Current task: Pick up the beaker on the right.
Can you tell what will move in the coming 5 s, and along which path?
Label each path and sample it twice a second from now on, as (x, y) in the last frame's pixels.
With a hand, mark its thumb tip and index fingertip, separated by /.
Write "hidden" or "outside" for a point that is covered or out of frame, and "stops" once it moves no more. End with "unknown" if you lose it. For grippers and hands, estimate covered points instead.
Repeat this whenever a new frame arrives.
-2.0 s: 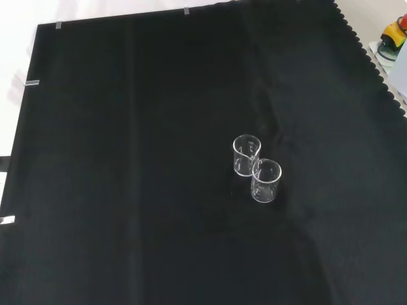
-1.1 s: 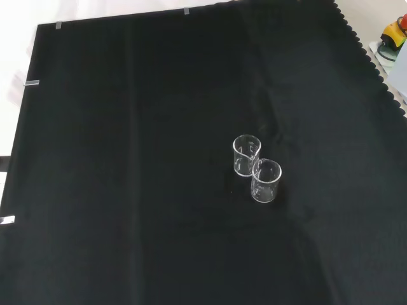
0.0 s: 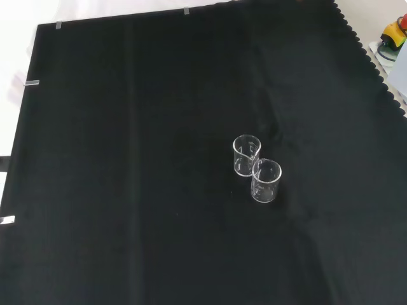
white and black robot hand: outside outside outside (280, 16)/(240, 6) (274, 36)/(233, 27) (271, 54)/(228, 44) (269, 67)/(224, 58) (267, 78)/(220, 72) (265, 83)/(218, 80) (266, 93)/(219, 91) (264, 98)/(216, 99)

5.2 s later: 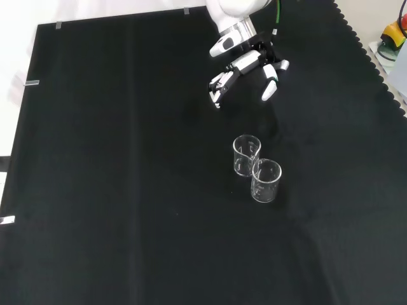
white and black robot hand: (263, 100)/(216, 103) (261, 105)/(215, 111) (260, 113)/(215, 117) (260, 116)/(216, 121) (262, 119)/(217, 125) (264, 126)/(219, 133) (267, 134)/(221, 143) (267, 136)/(222, 144) (266, 139)/(221, 149) (265, 143)/(220, 153) (265, 145)/(221, 156)

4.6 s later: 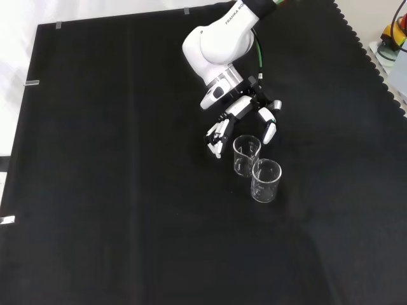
white and black robot hand: (265, 144)/(220, 154) (265, 146)/(221, 157) (266, 145)/(223, 157) (265, 146)/(224, 158) (265, 147)/(225, 159) (265, 148)/(225, 161) (265, 150)/(226, 162) (265, 152)/(226, 164) (265, 154)/(226, 166) (265, 156)/(233, 168) (272, 158)/(243, 165)

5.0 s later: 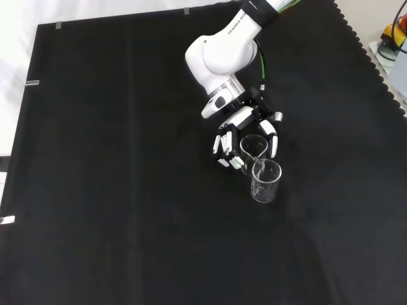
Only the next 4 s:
clear glass beaker: (253, 155) (253, 152) (254, 150) (254, 144) (255, 138) (256, 133) (259, 129) (262, 129) (265, 130)
white and black robot hand: (272, 158)/(243, 165) (272, 156)/(242, 161) (274, 154)/(242, 158) (275, 150)/(242, 153) (275, 144)/(242, 147) (277, 138)/(244, 143) (279, 134)/(246, 140) (282, 134)/(249, 141) (286, 134)/(252, 141)

